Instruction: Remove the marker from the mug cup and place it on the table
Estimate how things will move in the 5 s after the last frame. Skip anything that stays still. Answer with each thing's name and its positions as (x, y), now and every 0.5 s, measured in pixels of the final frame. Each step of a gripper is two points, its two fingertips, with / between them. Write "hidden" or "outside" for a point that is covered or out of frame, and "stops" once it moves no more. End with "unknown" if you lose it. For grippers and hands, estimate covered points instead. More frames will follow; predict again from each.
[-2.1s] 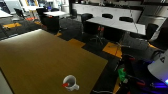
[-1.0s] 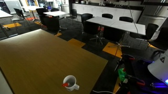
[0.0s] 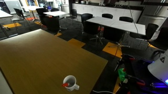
gripper: (104, 3)/(111, 3) (97, 10)/(108, 10) (95, 16)/(108, 16) (93, 17)/(108, 17) (89, 23)/(109, 25) (87, 28)/(108, 32) (80, 42)/(99, 45) (74, 52)/(92, 55) (71, 60)/(86, 64) (70, 61)/(85, 65) (68, 66)/(81, 70)

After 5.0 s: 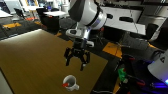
gripper: (68, 66)/(81, 70) (65, 70)/(77, 75) (65, 73)/(75, 79) (63, 76)/(73, 81) (60, 80)/(70, 86) (60, 83)/(69, 89) (60, 83)/(68, 89) (60, 84)/(67, 89) (61, 84)/(66, 88) (63, 86)/(65, 87) (62, 86)/(64, 88)

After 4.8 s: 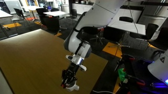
marker with red cap: (67, 85) (65, 82) (63, 79) (63, 74) (68, 69) (79, 65) (81, 62) (83, 59) (81, 58) (78, 58) (76, 61)
gripper: (63, 86)/(65, 88) (60, 85)/(62, 87) (58, 80)/(60, 81) (58, 75)/(60, 77) (63, 69)/(65, 71) (76, 64)/(77, 66) (79, 60)/(80, 62) (79, 59)/(80, 60) (76, 58)/(77, 60) (73, 59)/(74, 60) (71, 60)/(73, 61)

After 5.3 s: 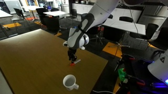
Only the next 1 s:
gripper: (70, 60)/(72, 63) (68, 58)/(73, 63) (69, 55)/(74, 60)

